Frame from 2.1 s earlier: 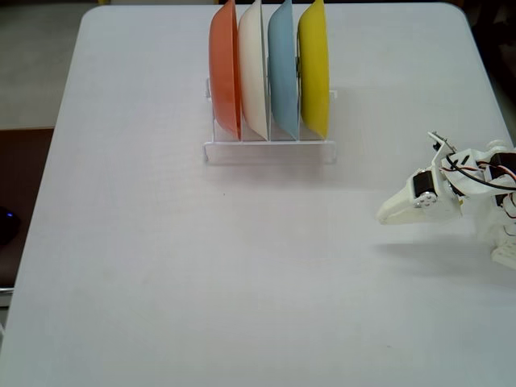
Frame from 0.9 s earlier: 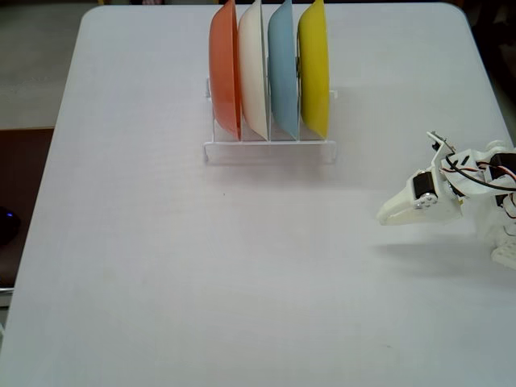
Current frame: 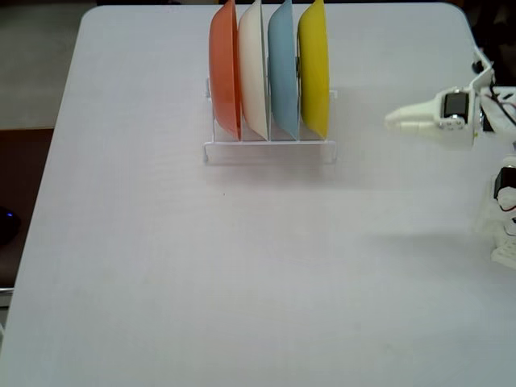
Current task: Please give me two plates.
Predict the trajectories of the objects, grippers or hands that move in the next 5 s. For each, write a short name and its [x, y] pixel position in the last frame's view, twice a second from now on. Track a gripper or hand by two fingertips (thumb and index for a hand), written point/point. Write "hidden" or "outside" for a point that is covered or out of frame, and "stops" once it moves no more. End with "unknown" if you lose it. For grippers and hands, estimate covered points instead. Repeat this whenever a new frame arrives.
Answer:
yellow plate: [314, 69] [314, 69] [314, 69] [314, 69] [317, 69] [327, 54] [339, 31] [355, 42] [355, 91] [314, 104] [260, 122]
gripper: [383, 120]/[383, 119] [376, 76]/[361, 57] [371, 51]/[348, 35] [349, 36]/[324, 23] [328, 36]/[314, 29] outside outside outside [392, 3]/[393, 2] [357, 7]/[357, 6] [298, 42]/[298, 41]

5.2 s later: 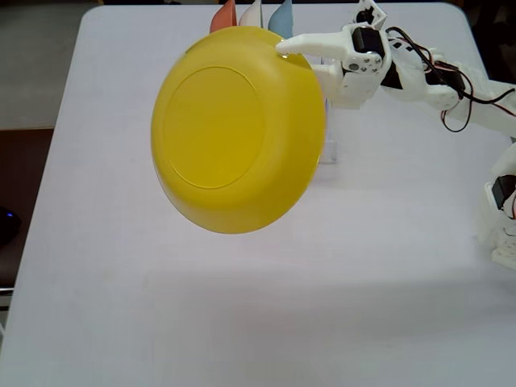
yellow plate: [239, 130] [234, 126] [229, 123] [203, 123] [45, 188] hidden hidden hidden hidden hidden hidden
human hand: outside outside [144, 93]/[166, 88] [125, 74]/[147, 82] outside outside outside outside outside outside outside
gripper: [291, 42]/[291, 41] [292, 37]/[292, 36] [292, 38]/[293, 37] [285, 47]/[297, 26] [304, 53]/[315, 17] [340, 72]/[340, 69] [350, 49]/[350, 49] [353, 46]/[353, 46] [338, 25]/[330, 14] [308, 19]/[295, 2] [286, 26]/[277, 14]

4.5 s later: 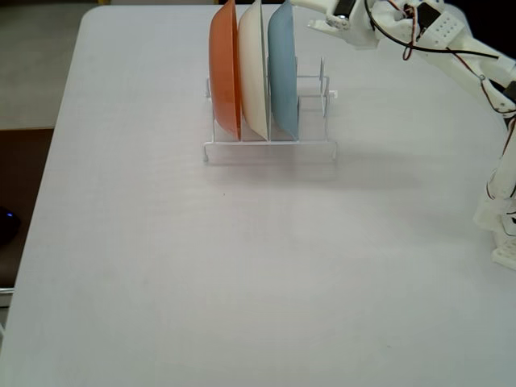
blue plate: [283, 69] [281, 70] [280, 71] [292, 58] [325, 40] [353, 40] [360, 74] [343, 108] [281, 120] [252, 114] [244, 108]
human hand: outside outside outside outside outside outside outside outside outside [39, 277]/[71, 292] [133, 203]/[115, 206]
gripper: [308, 19]/[295, 2] [286, 26]/[277, 14] [282, 25]/[281, 24] [305, 2]/[305, 1] outside outside outside [422, 11]/[423, 10] [347, 40]/[348, 39] [318, 28]/[319, 27] [318, 28]/[319, 27]

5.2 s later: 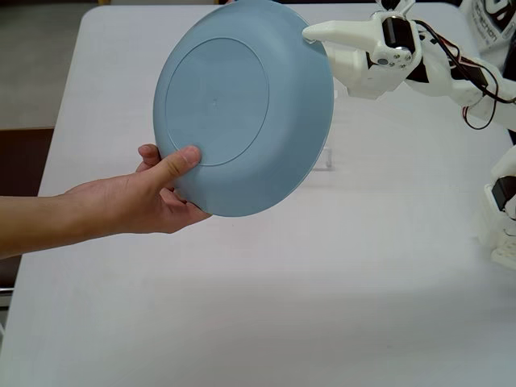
blue plate: [244, 107] [239, 114] [1, 126] hidden hidden hidden hidden hidden hidden hidden hidden
gripper: [318, 27]/[319, 26] [310, 42]/[342, 0] [340, 60]/[357, 24] [356, 110]/[356, 110] [367, 152]/[367, 151] [370, 185]/[370, 184] [373, 205]/[373, 205] [379, 210]/[378, 210] stops

